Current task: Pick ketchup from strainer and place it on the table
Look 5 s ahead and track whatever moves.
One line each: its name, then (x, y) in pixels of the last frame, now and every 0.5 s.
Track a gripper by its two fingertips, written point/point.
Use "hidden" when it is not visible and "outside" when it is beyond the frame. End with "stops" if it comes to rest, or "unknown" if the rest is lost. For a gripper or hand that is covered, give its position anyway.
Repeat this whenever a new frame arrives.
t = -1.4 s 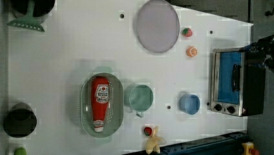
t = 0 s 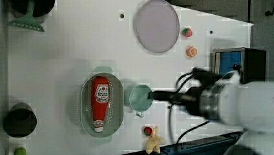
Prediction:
red ketchup bottle: (100, 103) (100, 103) (100, 103) (101, 104) (103, 106) (105, 108) (123, 107) (150, 102) (194, 74) (223, 71) (213, 74)
black robot gripper: (148, 95)/(161, 97) (125, 99)/(138, 100) (101, 103)/(115, 104) (97, 103)/(109, 104) (98, 103)/(109, 104) (99, 102)/(109, 104) (114, 102)/(125, 103) (140, 97)/(151, 98) (186, 65)/(196, 67) (218, 62)/(227, 64) (209, 67)/(217, 70)

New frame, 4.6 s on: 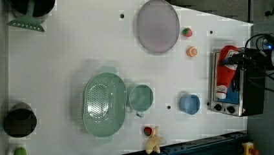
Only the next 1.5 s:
red ketchup bottle: (226, 71) (210, 75) (185, 83) (176, 87)
black robot gripper: (222, 62)/(230, 63) (206, 68)/(214, 70) (182, 76)/(189, 78) (173, 80)/(180, 82)

